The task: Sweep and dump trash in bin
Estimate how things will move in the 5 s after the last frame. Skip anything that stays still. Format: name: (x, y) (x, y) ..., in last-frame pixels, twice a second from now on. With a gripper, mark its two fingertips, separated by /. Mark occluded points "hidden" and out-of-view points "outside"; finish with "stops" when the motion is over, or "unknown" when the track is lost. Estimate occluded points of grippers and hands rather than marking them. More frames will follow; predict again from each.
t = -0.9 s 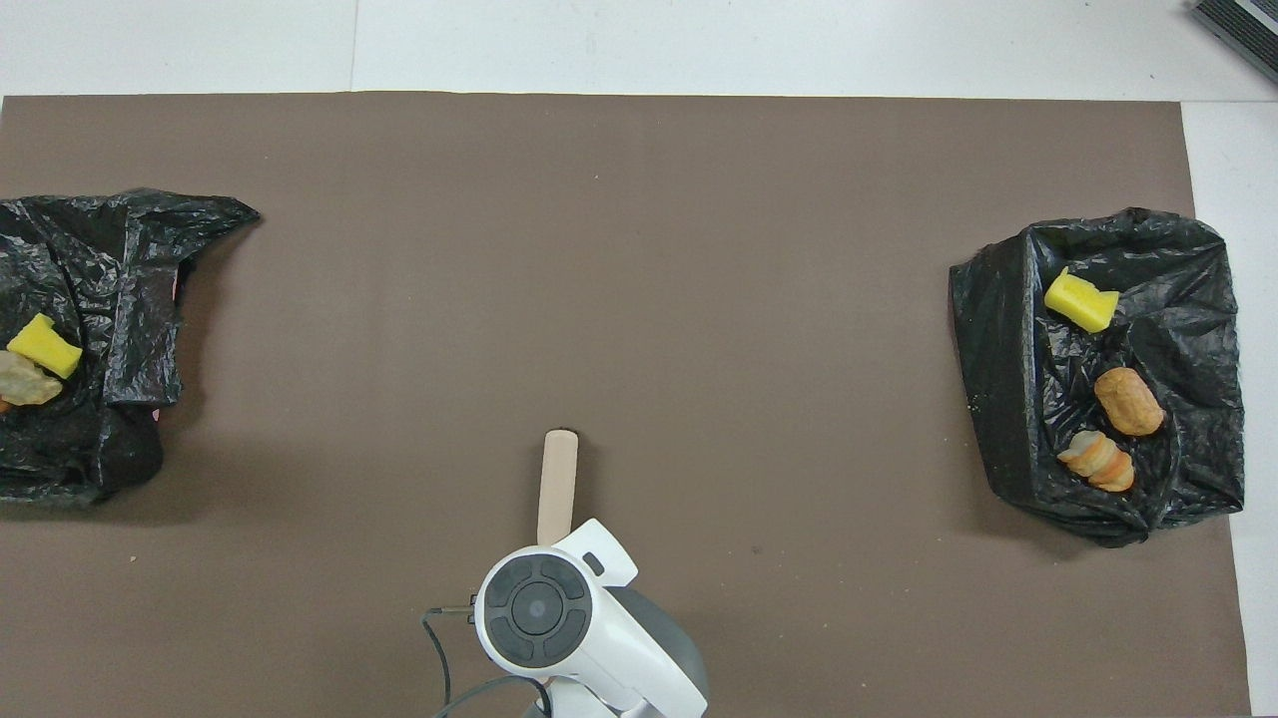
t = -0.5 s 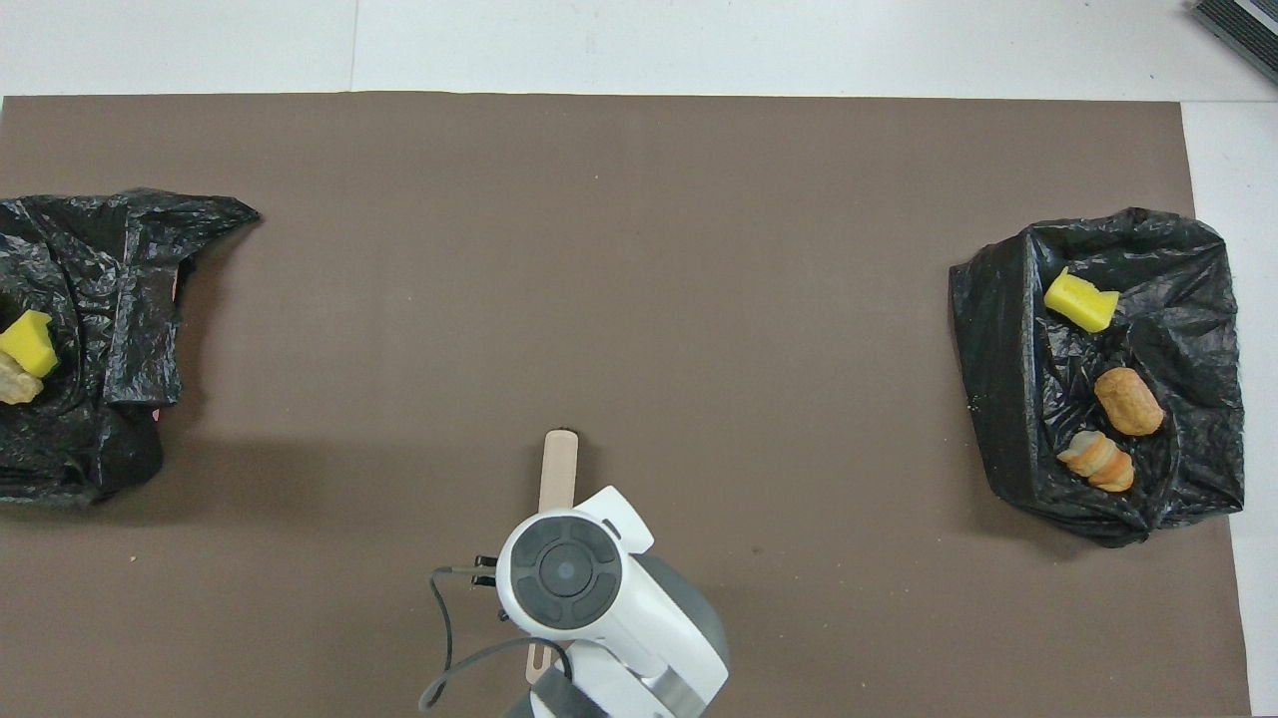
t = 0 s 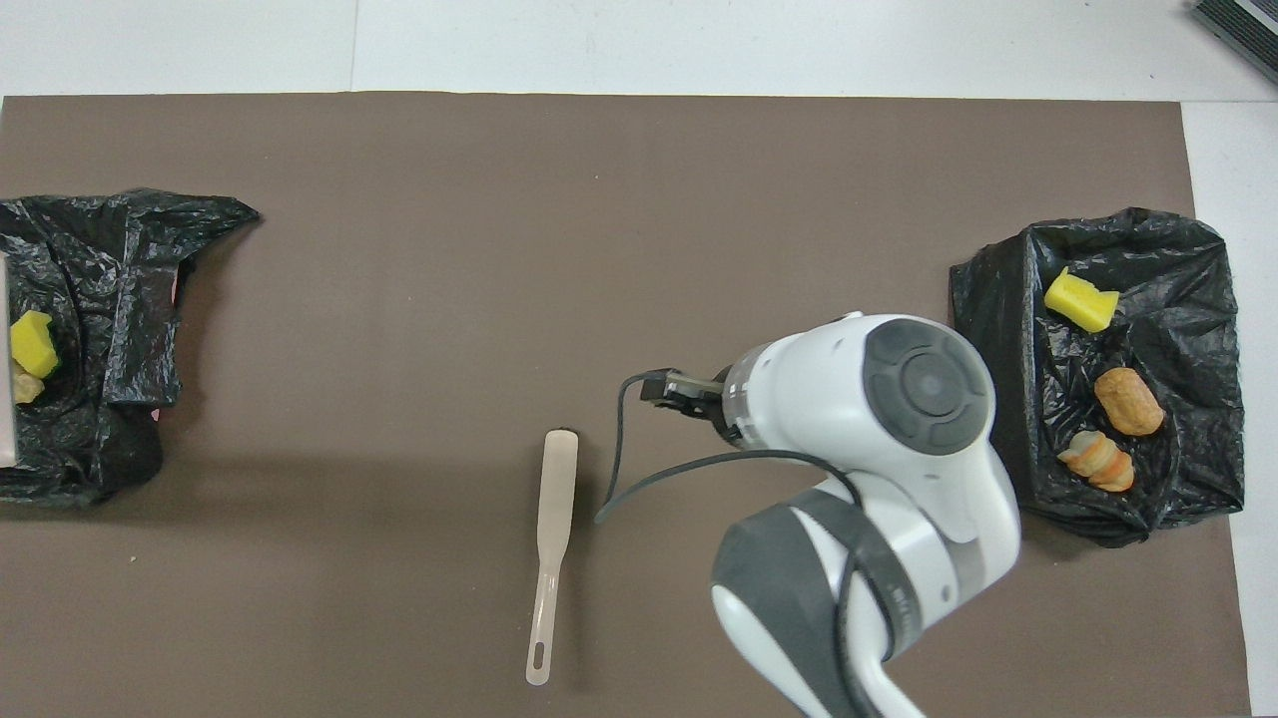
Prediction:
beige dustpan: (4, 359) (106, 328) (233, 307) (379, 291) (492, 284) (559, 279) (582, 275) stops
robot's left gripper: outside outside (138, 411)/(109, 393) (337, 415)/(306, 405) (493, 406)/(465, 398) (565, 371)/(540, 367) (570, 359)/(541, 355) (556, 333)/(483, 328) (481, 297)/(396, 301) (335, 258)/(240, 269) (220, 274)/(117, 277)
robot's right gripper: (737, 427)/(656, 404) (929, 287)/(841, 272) (1090, 306)/(981, 290) (1146, 316)/(1027, 300) (1143, 313)/(1024, 297) (1164, 311)/(1045, 292) (1200, 311)/(1083, 285) (1202, 315)/(1084, 289) (1200, 320)/(1083, 294) (1203, 330)/(1086, 304) (1205, 336)/(1087, 309)

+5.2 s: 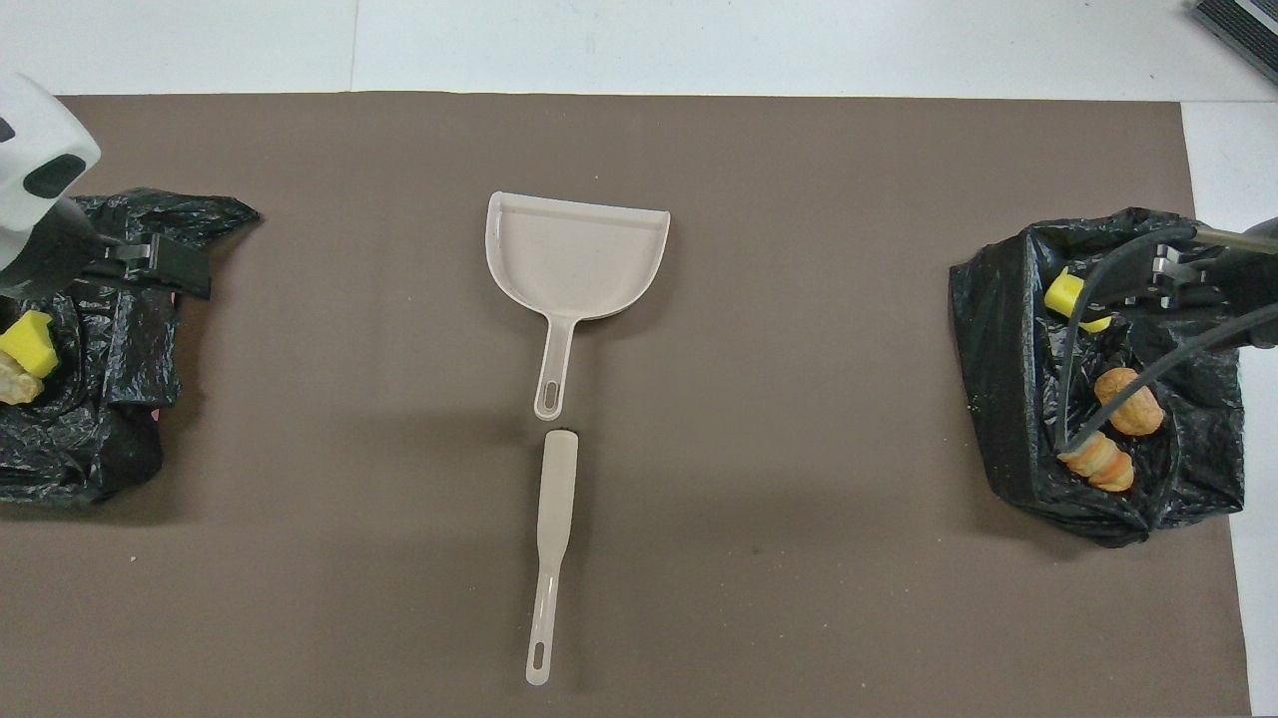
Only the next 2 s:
robot's left gripper: (199, 287)/(94, 288) (144, 334)/(28, 334) (136, 351)/(20, 347) (148, 354)/(36, 347) (149, 354)/(37, 347)

